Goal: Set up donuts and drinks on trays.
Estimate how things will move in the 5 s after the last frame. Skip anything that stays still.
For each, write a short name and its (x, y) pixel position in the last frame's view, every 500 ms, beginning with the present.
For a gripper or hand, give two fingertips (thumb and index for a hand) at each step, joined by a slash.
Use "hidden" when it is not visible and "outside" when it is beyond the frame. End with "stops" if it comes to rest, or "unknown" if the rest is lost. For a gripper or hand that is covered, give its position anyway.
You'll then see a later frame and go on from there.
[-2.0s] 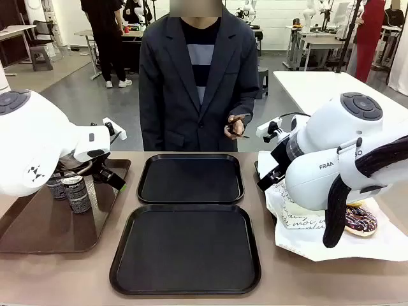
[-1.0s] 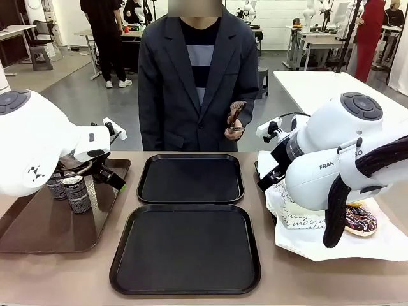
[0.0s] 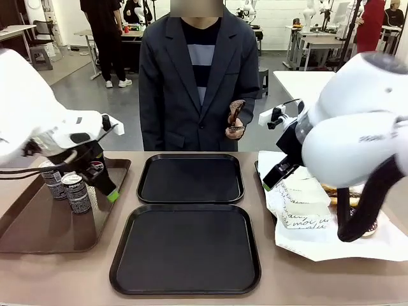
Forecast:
yellow iced donut: hidden (327, 172) (327, 172) (327, 172) (327, 172) (327, 172) (327, 172) (325, 162) (322, 137) (300, 130) (255, 120)
white paper box with script: (293, 180) (293, 180) (293, 180) (293, 180) (293, 180) (293, 180) (293, 180) (293, 180) (293, 180) (274, 175) (227, 160)
metal tongs: (235, 118) (234, 118) (233, 119) (233, 121) (269, 125) (306, 129) (348, 136) (349, 141) (333, 131) (307, 130) (273, 124)
hand on the left: outside outside outside outside outside outside outside outside (238, 149)/(236, 156) (253, 162)/(257, 174) (210, 148)/(212, 160)
hand on the right: (230, 117)/(233, 130) (229, 117)/(232, 130) (229, 119)/(231, 131) (229, 120)/(231, 132) (269, 119)/(274, 129) (309, 117)/(316, 127) (350, 124)/(361, 135) (352, 132)/(360, 146) (335, 128)/(341, 139) (308, 128)/(312, 137) (278, 123)/(280, 133)
robot's left gripper: (114, 199)/(95, 184) (105, 203)/(86, 188) (100, 177)/(82, 178) (52, 147)/(46, 165) (16, 151)/(10, 173) stops
robot's right gripper: (289, 173)/(267, 188) (305, 182)/(284, 200) (317, 175)/(300, 177) (353, 181)/(354, 165) (356, 198)/(356, 182) (358, 200)/(358, 183) stops

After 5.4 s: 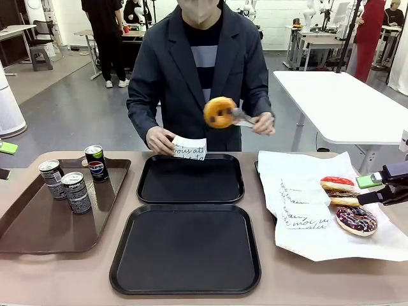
yellow iced donut: (220, 112) (194, 132) (196, 167) (212, 217) (226, 259) stops
white paper box with script: (189, 148) (188, 148) (197, 179) (213, 227) (225, 265) stops
Pepsi can: (76, 193) (76, 193) (76, 193) (76, 193) (76, 193) (76, 193) (76, 193) (76, 193) (76, 193) (75, 194) (68, 185)
metal tongs: (247, 119) (229, 128) (234, 121) (242, 116) (242, 115) (234, 111) (227, 111) (241, 121) (311, 135) (359, 149) (365, 156)
hand on the left: (175, 136)/(176, 150) (175, 135)/(175, 149) (180, 163)/(180, 180) (193, 209)/(192, 230) (200, 217)/(201, 234) outside outside outside outside outside (165, 150)/(159, 156)
hand on the right: (253, 120)/(254, 130) (241, 120)/(237, 132) (241, 121)/(236, 132) (240, 120)/(238, 131) (235, 117)/(237, 130) (228, 116)/(229, 129) (225, 117)/(223, 129) (242, 121)/(244, 136) (306, 128)/(319, 141) (358, 139)/(369, 154) (366, 146)/(373, 161)
robot's left gripper: (16, 153)/(9, 175) (16, 153)/(10, 175) (37, 140)/(15, 155) (62, 162)/(28, 163) (91, 170)/(58, 171) (88, 170)/(55, 171) (89, 176)/(57, 174) (90, 185)/(58, 184) (90, 189)/(67, 190) (81, 189)/(69, 189) (78, 180)/(56, 181)

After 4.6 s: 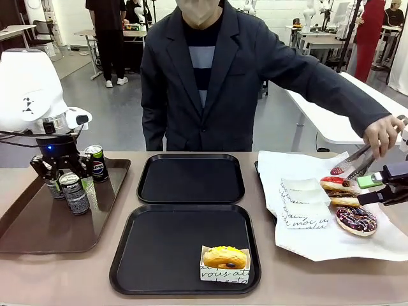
red iced donut: (337, 185) (333, 180) (331, 156) (322, 129) (294, 113) (263, 112) (242, 141) (221, 169) (215, 190) (220, 205) (224, 217)
white paper box with script: (302, 190) (302, 190) (302, 190) (300, 189) (274, 174) (234, 158) (226, 172) (218, 186) (217, 199) (221, 213) (224, 224)
Pepsi can: (75, 194) (63, 183) (49, 172) (83, 176) (133, 197) (154, 215) (153, 217) (153, 220) stops
metal tongs: (367, 152) (362, 154) (347, 142) (321, 134) (301, 125) (282, 113) (269, 112) (256, 112) (251, 111) (251, 109) (249, 108)
hand on the left: outside (173, 148)/(169, 153) (225, 148)/(224, 155) (282, 177)/(279, 189) (261, 168)/(261, 179) (221, 155)/(222, 163) (211, 164)/(213, 175) (200, 173)/(203, 186) (190, 166)/(192, 178) (179, 149)/(180, 156) (171, 135)/(170, 139)
hand on the right: (367, 142)/(377, 157) (364, 143)/(371, 157) (346, 132)/(356, 142) (314, 129)/(322, 139) (298, 122)/(303, 132) (284, 114)/(287, 126) (269, 114)/(273, 127) (255, 115)/(259, 128) (247, 114)/(252, 128) (245, 112)/(250, 126) (242, 111)/(246, 125)
robot's left gripper: (77, 189)/(71, 190) (73, 175)/(51, 176) (59, 168)/(34, 168) (89, 162)/(66, 159) (150, 195)/(130, 189) (164, 208)/(145, 203) (163, 214)/(145, 208) (165, 218)/(143, 210) (139, 203)/(107, 192) (76, 207)/(44, 198) (77, 207)/(44, 198)

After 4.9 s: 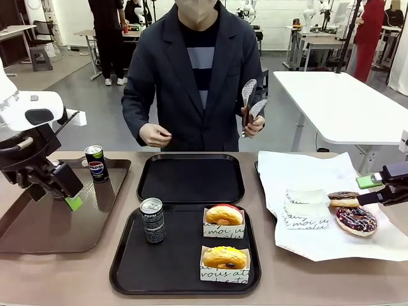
chocolate iced donut: (345, 199) (345, 199) (345, 199) (345, 199) (345, 199) (345, 199) (345, 199) (344, 198) (341, 184) (331, 144) (299, 137)
Pepsi can: (55, 180) (55, 180) (55, 180) (55, 180) (55, 180) (55, 180) (55, 180) (56, 180) (55, 179) (44, 172) (20, 159)
metal tongs: (251, 108) (241, 108) (231, 107) (232, 110) (250, 116) (308, 133) (364, 160) (368, 170) (359, 158) (332, 137) (293, 136)
hand on the left: (171, 135)/(170, 139) outside outside outside outside outside outside outside outside outside (188, 139)/(189, 149)
hand on the right: (244, 111)/(248, 126) (235, 110)/(237, 125) (226, 108)/(227, 124) (227, 111)/(228, 127) (245, 120)/(245, 133) (309, 129)/(322, 143) (361, 153)/(380, 163) (370, 161)/(383, 169) (358, 148)/(371, 157) (327, 130)/(337, 138) (287, 132)/(293, 143)
robot's left gripper: (76, 206)/(43, 197) (72, 184)/(37, 179) (35, 143)/outside (35, 141)/outside (47, 148)/(11, 150) (63, 161)/(31, 163) (68, 171)/(37, 172) (64, 175)/(41, 176) (63, 175)/(49, 176) (54, 165)/(34, 166) (24, 157)/outside

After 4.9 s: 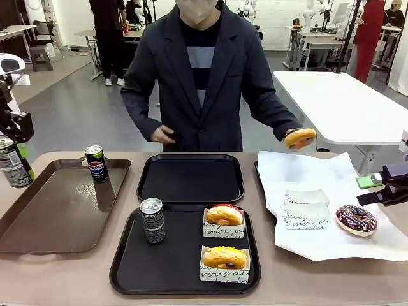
chocolate iced donut: (300, 138) (296, 132) (294, 126) (278, 120) (232, 112) (197, 111) (187, 120) (186, 124) (212, 166) (220, 181) (220, 181)
white paper box with script: (307, 201) (307, 201) (298, 190) (240, 165) (188, 148) (182, 137) (184, 132) (189, 132) (215, 173) (221, 186) (221, 186)
Pepsi can: (14, 163) (42, 145) (78, 135) (105, 146) (53, 182) (5, 208) (7, 205) (40, 182) (95, 163) (133, 147) (123, 159)
metal tongs: (295, 136) (288, 133) (283, 131) (273, 130) (243, 122) (222, 116) (221, 116) (240, 111) (246, 112) (246, 113) (235, 111)
hand on the left: (173, 131)/(175, 142) (248, 169)/(246, 177) (284, 182)/(282, 192) (228, 158)/(227, 171) (179, 137)/(177, 149) (173, 125)/(172, 137) (172, 121)/(173, 133) (174, 123)/(177, 133) (198, 163)/(203, 173) (205, 176)/(210, 188) (171, 138)/(169, 143)
hand on the right: (288, 133)/(295, 143) (282, 131)/(286, 142) (277, 129)/(281, 142) (270, 130)/(272, 141) (249, 122)/(248, 132) (232, 113)/(230, 123) (227, 110)/(223, 120) (239, 116)/(234, 125) (241, 117)/(237, 128) (240, 117)/(237, 128) (233, 117)/(229, 128)
robot's left gripper: (24, 156)/outside (33, 150)/(8, 151) (86, 124)/(64, 123) (128, 140)/(109, 137) (49, 176)/(28, 172) (15, 192)/outside (15, 196)/outside (44, 181)/(23, 176) (101, 162)/(83, 157) (141, 145)/(125, 140) (136, 152)/(121, 148)

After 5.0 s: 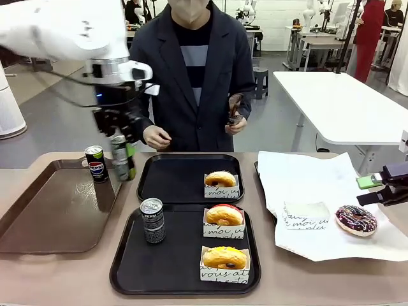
dark donut with sprinkles: (356, 221) (356, 221) (356, 221) (356, 221) (356, 221) (356, 221) (356, 221) (354, 221) (316, 195) (232, 132) (200, 118)
white paper box with script: (306, 216) (306, 216) (306, 216) (302, 203) (298, 189) (293, 176) (198, 131) (179, 126) (183, 127) (192, 124) (199, 131)
Pepsi can: (123, 159) (118, 160) (112, 161) (102, 169) (92, 177) (82, 184) (82, 184) (82, 184) (92, 178) (116, 163) (132, 160)
metal tongs: (235, 111) (230, 110) (225, 108) (246, 115) (267, 121) (288, 128) (321, 163) (340, 188) (317, 171) (257, 123) (237, 98)
hand on the left: (171, 138)/(169, 143) outside outside outside outside (280, 173)/(281, 183) (185, 123)/(186, 134) (170, 116)/(168, 127) (173, 117)/(172, 128) (180, 115)/(181, 125) (186, 122)/(189, 131)
hand on the right: (233, 117)/(229, 128) (228, 117)/(225, 127) (223, 118)/(220, 126) (244, 118)/(242, 129) (265, 119)/(264, 132) (286, 119)/(286, 135) (320, 147)/(321, 162) (337, 169)/(336, 180) (316, 155)/(313, 166) (266, 114)/(262, 124) (248, 98)/(245, 107)
robot's left gripper: (136, 152)/(121, 148) (89, 183)/(75, 175) (121, 158)/(106, 152) (163, 149)/(149, 145) (119, 167)/(104, 161) (92, 183)/(77, 175) (92, 183)/(78, 175) (92, 183)/(78, 175) (96, 178)/(81, 171) (117, 158)/(103, 152) (145, 160)/(134, 154)

